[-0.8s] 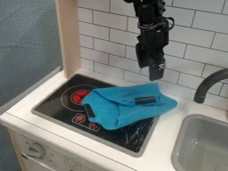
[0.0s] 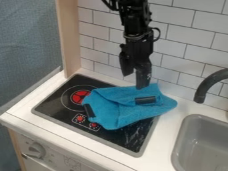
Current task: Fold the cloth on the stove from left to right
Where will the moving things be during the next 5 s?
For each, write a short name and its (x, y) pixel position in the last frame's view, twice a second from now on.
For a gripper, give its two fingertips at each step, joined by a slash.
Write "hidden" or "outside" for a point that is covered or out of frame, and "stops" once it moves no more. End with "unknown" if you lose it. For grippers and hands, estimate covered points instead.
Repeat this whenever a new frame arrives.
blue cloth: (126, 105) (126, 105) (126, 105) (126, 105) (126, 105) (125, 104) (124, 104) (120, 104) (115, 104) (111, 102) (115, 99)
black robot gripper: (127, 75)/(142, 88) (99, 76)/(120, 84) (71, 77)/(98, 81) (65, 97)/(92, 99) (68, 109)/(94, 110) (73, 109)/(90, 110) (78, 110)/(87, 111) (76, 108)/(81, 108) (71, 101)/(76, 101) (72, 88)/(77, 88) (85, 81)/(90, 80)

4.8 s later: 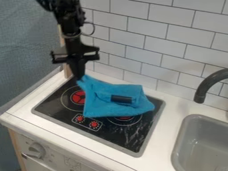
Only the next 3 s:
blue cloth: (113, 100) (120, 99) (127, 99) (133, 99) (131, 100) (130, 100) (129, 101)
black robot gripper: (77, 79)/(82, 79) (97, 83)/(102, 83) (118, 88)/(122, 87) (133, 90)/(139, 90) (129, 86)/(142, 87) (124, 82)/(146, 83) (122, 80)/(148, 81)

